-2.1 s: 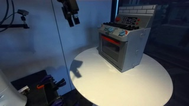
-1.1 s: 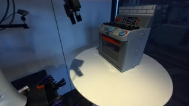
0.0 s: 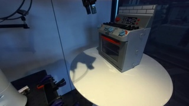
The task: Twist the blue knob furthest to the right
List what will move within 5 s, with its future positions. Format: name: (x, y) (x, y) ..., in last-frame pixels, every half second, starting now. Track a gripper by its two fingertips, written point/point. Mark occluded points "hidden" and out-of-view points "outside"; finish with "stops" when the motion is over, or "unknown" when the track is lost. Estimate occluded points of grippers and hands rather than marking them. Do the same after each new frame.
gripper: (94, 14)/(90, 14) (103, 16)/(99, 14) (111, 18)/(108, 15) (113, 20)/(109, 16) (113, 21)/(110, 17) (116, 24)/(113, 18) (120, 28)/(118, 21) (121, 32)/(119, 24) stops

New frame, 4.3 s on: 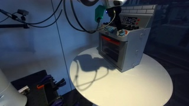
gripper: (121, 33)/(119, 25) (121, 33)/(119, 26) (121, 33)/(119, 25) (121, 33)/(119, 25) (121, 34)/(119, 26) (121, 34)/(119, 27) (121, 34)/(119, 27) (121, 34)/(119, 28) (122, 34)/(120, 28) (122, 33)/(120, 30) (122, 33)/(122, 31)

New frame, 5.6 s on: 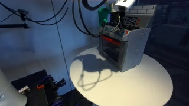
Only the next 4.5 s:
gripper: (122, 33)/(122, 31) (122, 33)/(122, 32) (123, 33)/(122, 32) (123, 33)/(122, 32) (123, 33)/(122, 32) (123, 33)/(122, 32) (127, 32)/(123, 30) (130, 32)/(123, 27) (126, 33)/(119, 28) (120, 34)/(113, 29)

